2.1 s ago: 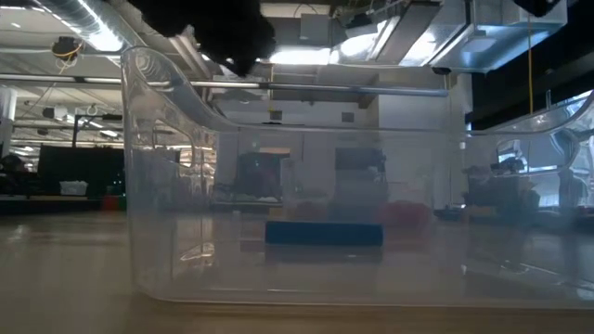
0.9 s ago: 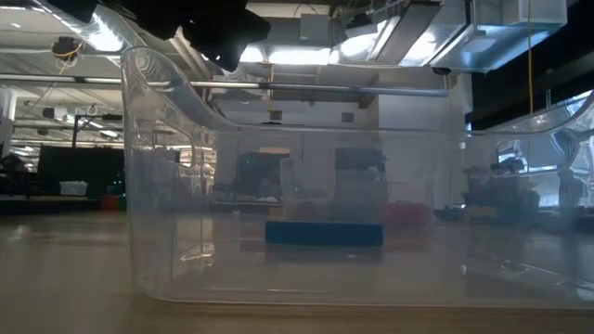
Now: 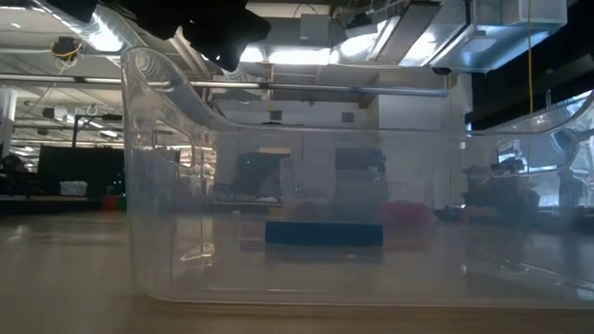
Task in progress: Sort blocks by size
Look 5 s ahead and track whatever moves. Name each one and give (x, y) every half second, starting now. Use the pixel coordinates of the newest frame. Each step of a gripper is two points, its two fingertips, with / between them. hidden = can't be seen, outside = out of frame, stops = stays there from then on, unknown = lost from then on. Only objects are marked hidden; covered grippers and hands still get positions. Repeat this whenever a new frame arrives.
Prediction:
blue rectangular block: hidden hidden hidden hidden (574, 4) (519, 10) (454, 50) (438, 111) (442, 171) (446, 232) (447, 244)
robot's right gripper: outside outside outside outside outside outside/(490, 17) (433, 36)/(414, 47) (429, 138)/(410, 137) (430, 150)/(408, 147) (434, 113)/(402, 118) (441, 21)/(421, 40)

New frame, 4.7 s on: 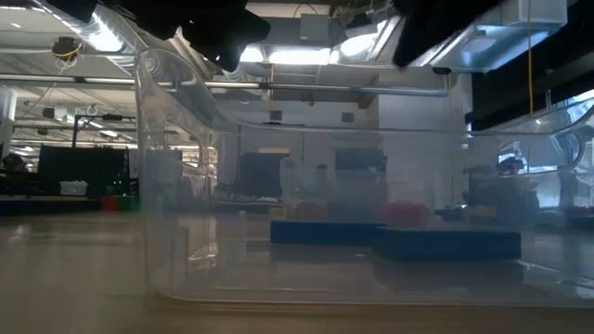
blue rectangular block: (486, 220) (486, 220) (486, 220) (486, 220) (486, 220) (486, 220) (486, 220) (486, 220) (486, 220) (488, 213) (495, 192)
robot's right gripper: (433, 48)/(404, 68) (444, 44)/(432, 54) (448, 98)/(448, 95) (447, 117)/(449, 111) (477, 159)/(482, 151) (483, 188)/(489, 182) (480, 206)/(486, 199) (489, 221)/(497, 216) (491, 222)/(495, 220) (483, 212)/(486, 212) (480, 193)/(481, 194)

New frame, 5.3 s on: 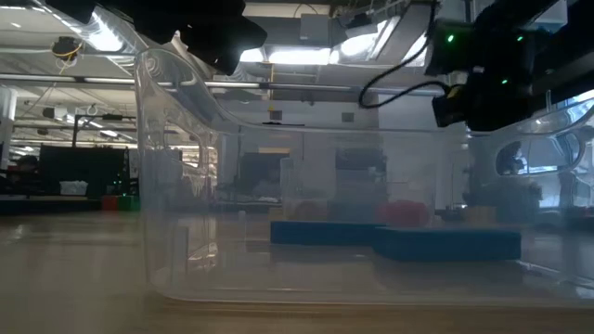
blue rectangular block: (501, 176) (487, 140) (473, 111) (456, 112) (440, 113) (427, 127) (417, 196) (391, 226) stops
robot's left gripper: (257, 36)/(234, 15) (257, 35)/(235, 13) (260, 29)/(237, 7) (262, 26)/(240, 3) stops
robot's right gripper: (491, 184)/(490, 186) (485, 161)/(481, 168) (450, 91)/(442, 108) (433, 1)/(417, 28) (419, 77)/(404, 96) (418, 104)/(403, 118) (424, 103)/(402, 125) (450, 58)/(425, 90) outside/(490, 38) outside outside

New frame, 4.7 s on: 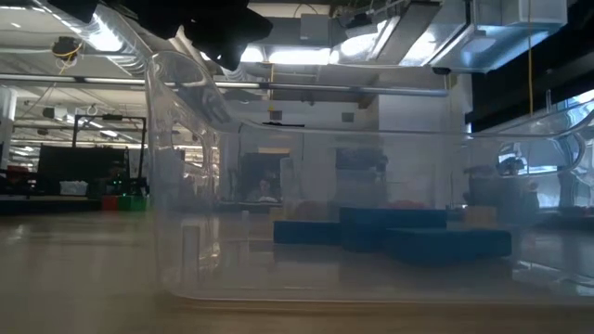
green cylinder block: hidden hidden hidden hidden hidden hidden (577, 148) (502, 133) (418, 129) (366, 146) (351, 187)
robot's left gripper: (262, 26)/(240, 4) (264, 28)/(242, 6) (269, 32)/(249, 13) stops
robot's right gripper: outside outside outside outside outside outside outside (518, 140)/(500, 136) (420, 143)/(413, 138) (355, 137)/(353, 134) (360, 170)/(358, 165)

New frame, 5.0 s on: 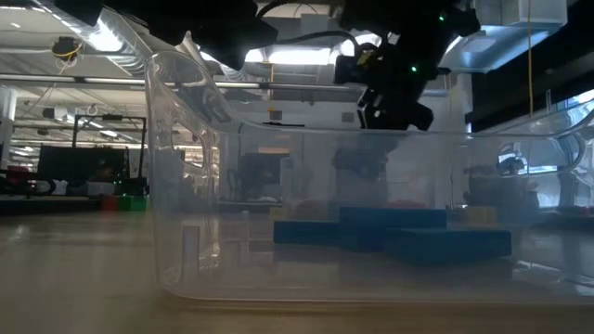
green cylinder block: (351, 187) (344, 200) (338, 211) stops
robot's right gripper: (360, 170)/(358, 165) (369, 165)/(363, 162) (442, 99)/(422, 109) (564, 92)/(525, 98) outside/(591, 85) outside outside outside outside outside outside

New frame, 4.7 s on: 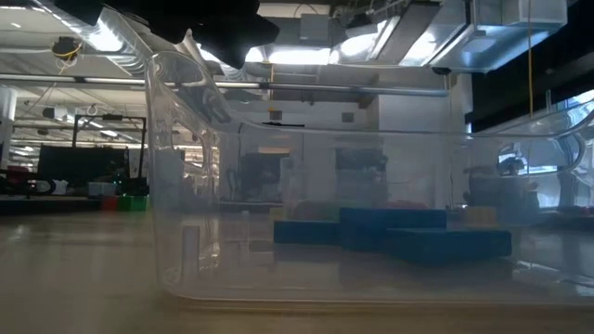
yellow arch block: hidden hidden hidden hidden (579, 121) (473, 68) (374, 29) (348, 22) (323, 17) (293, 14) (259, 13)
robot's left gripper: (269, 32)/(249, 13) (269, 31)/(249, 13) (269, 32)/(249, 14) (268, 35)/(247, 16) (268, 33)/(248, 15) (268, 34)/(248, 16) (283, 3)/outside (315, 22)/outside (318, 17)/outside (317, 12)/outside (286, 9)/outside
robot's right gripper: outside outside outside outside outside (512, 72)/(494, 92) (406, 49)/(397, 63) (367, 47)/(362, 60) (336, 47)/(337, 58) (327, 44)/(329, 58) (393, 18)/(381, 41)

